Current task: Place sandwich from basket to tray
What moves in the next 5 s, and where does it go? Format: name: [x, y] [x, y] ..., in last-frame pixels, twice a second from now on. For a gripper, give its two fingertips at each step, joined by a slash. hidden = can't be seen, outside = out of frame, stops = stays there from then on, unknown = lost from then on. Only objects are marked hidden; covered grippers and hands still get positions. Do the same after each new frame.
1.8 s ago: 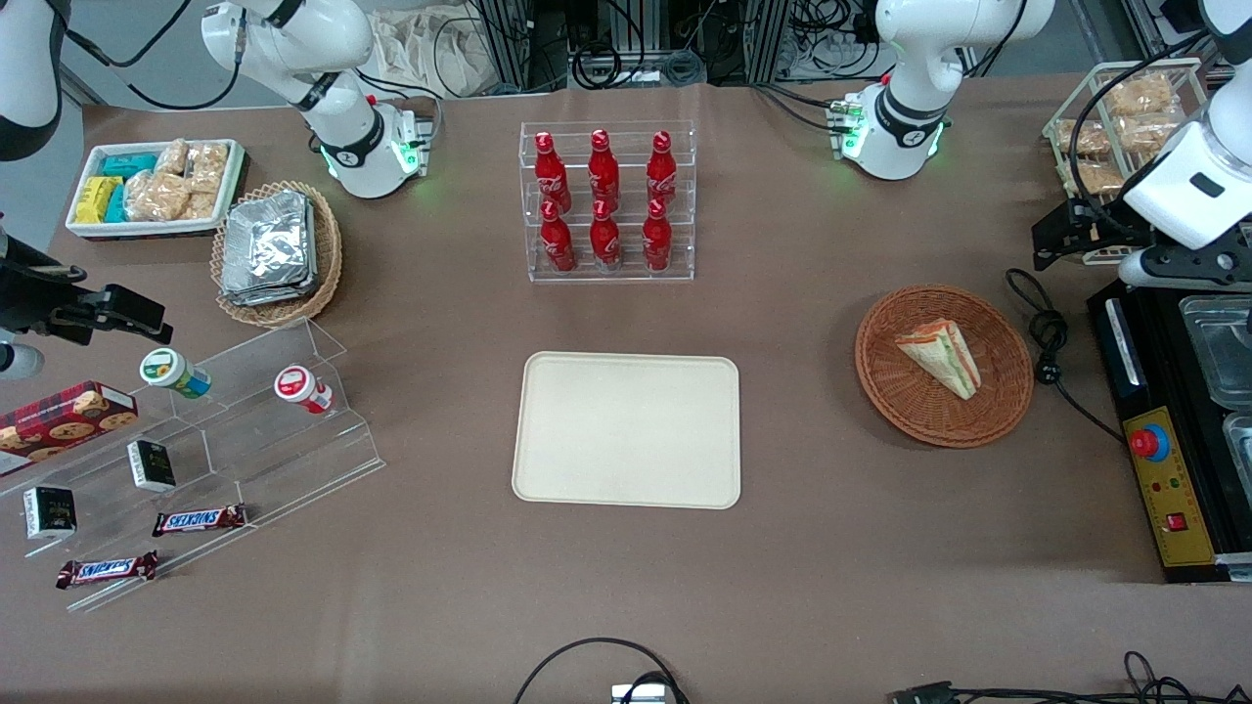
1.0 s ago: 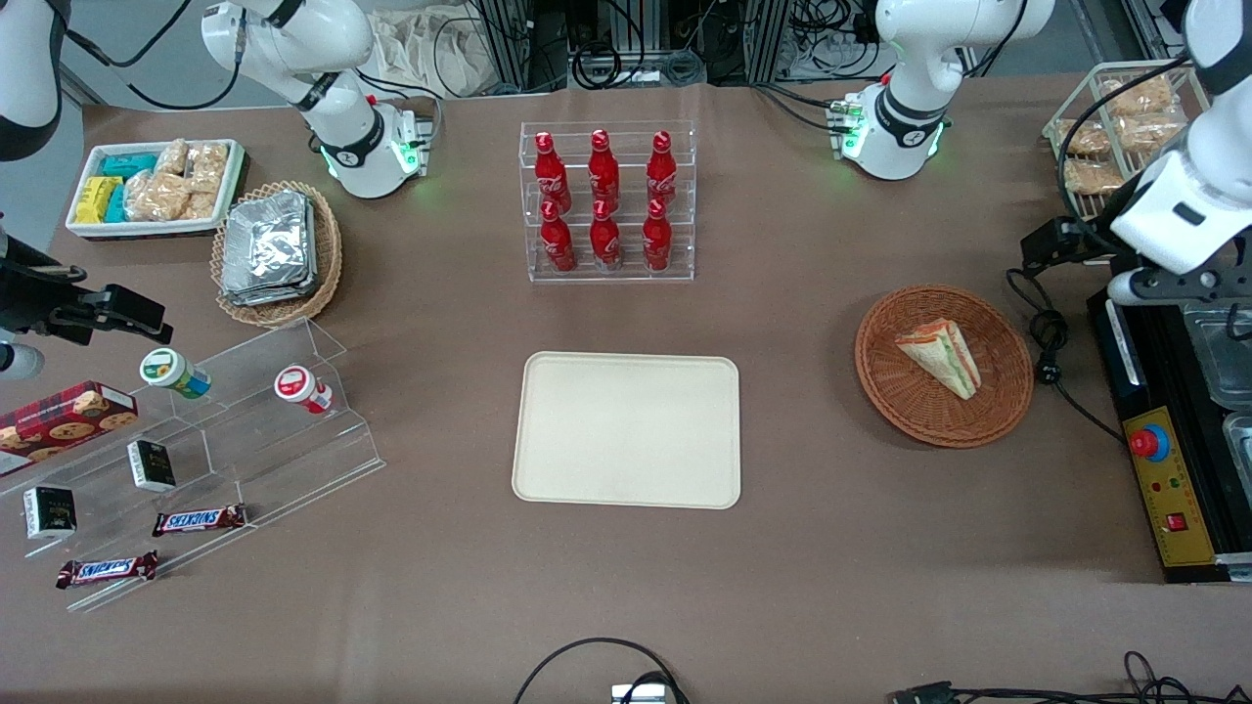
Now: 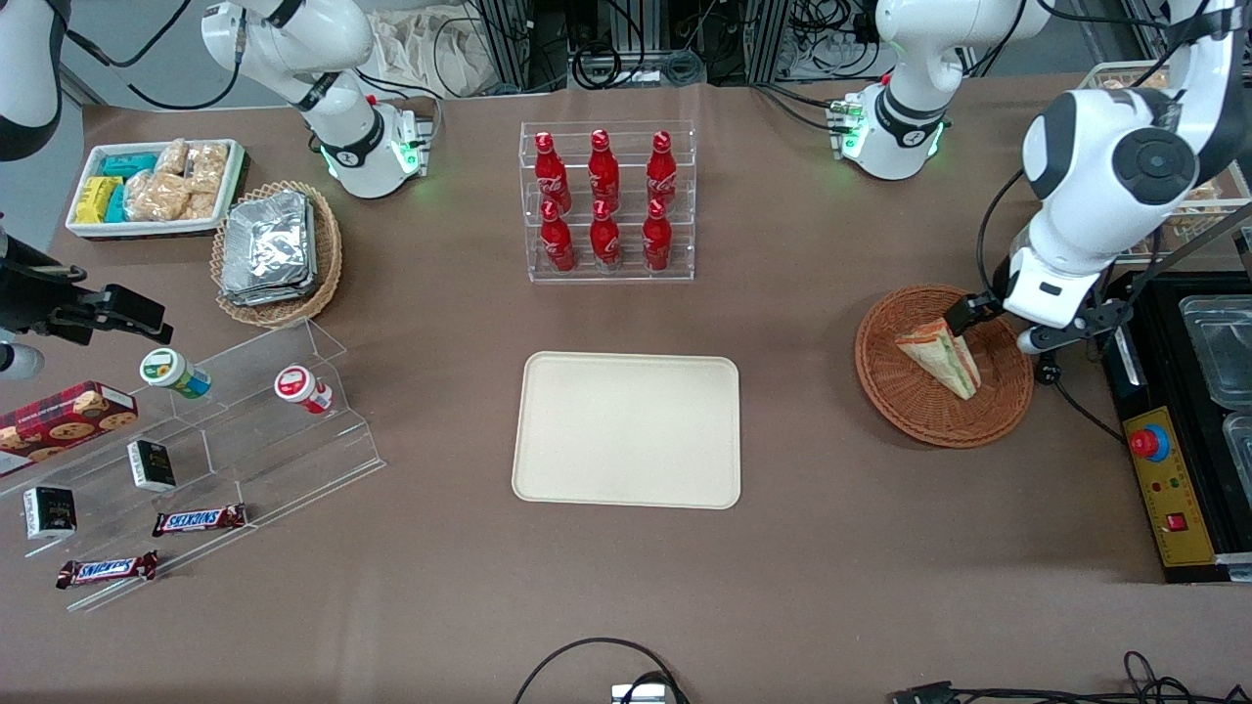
triangular sandwich: [941, 356] [941, 356] [941, 356] [941, 356] [941, 357] [941, 358] [935, 361] [921, 365] [881, 370] [816, 379] [763, 397]
gripper: [957, 330]/[1012, 311] [935, 339]/[985, 319] [930, 347]/[976, 327] [930, 355]/[973, 335] [924, 356]/[963, 336] [931, 353]/[949, 343] [931, 355]/[942, 350] [922, 349]/[933, 348] [888, 348]/[899, 350] [815, 349]/[826, 351] [756, 371]/[767, 373]

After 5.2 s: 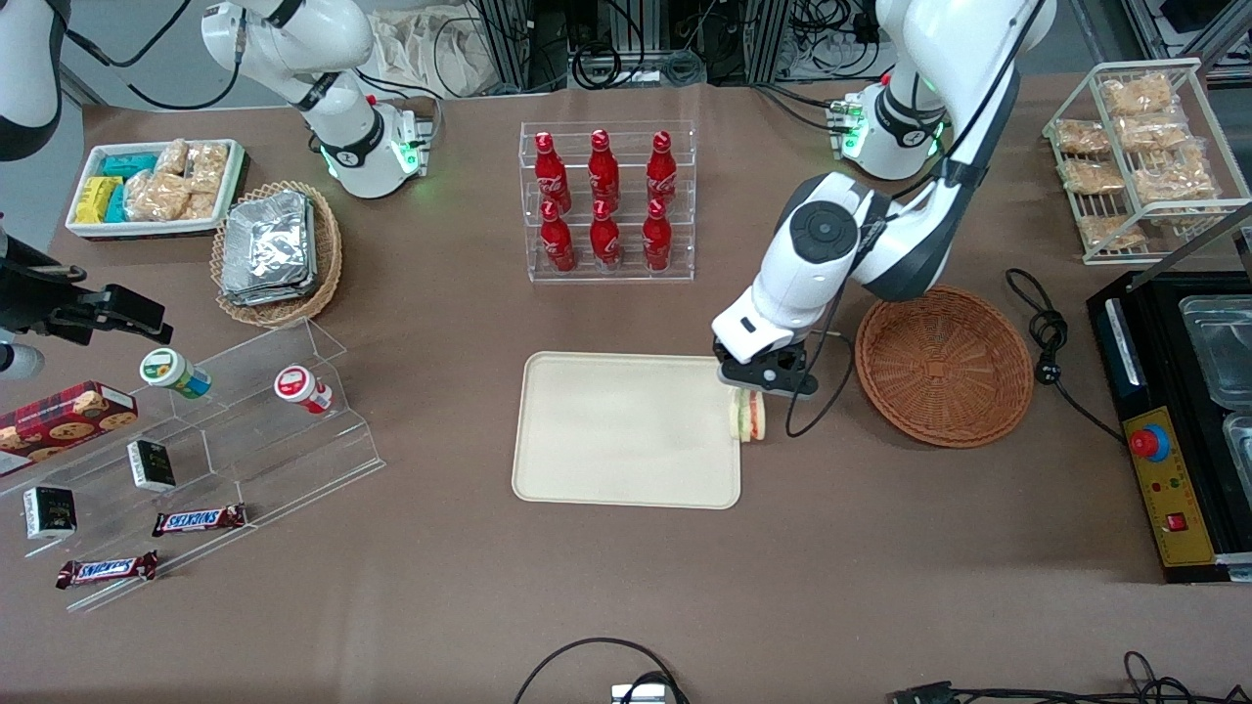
triangular sandwich: [747, 405] [719, 418] [700, 426] stops
gripper: [741, 377]/[751, 379] [713, 394]/[723, 396] [697, 408]/[707, 410] [688, 409]/[700, 411] [671, 405]/[718, 412] [675, 420]/[731, 421] [724, 429]/[783, 422] [810, 421]/[874, 405] [875, 400]/[946, 390] [957, 360]/[1036, 358] [1015, 291]/[1101, 295]

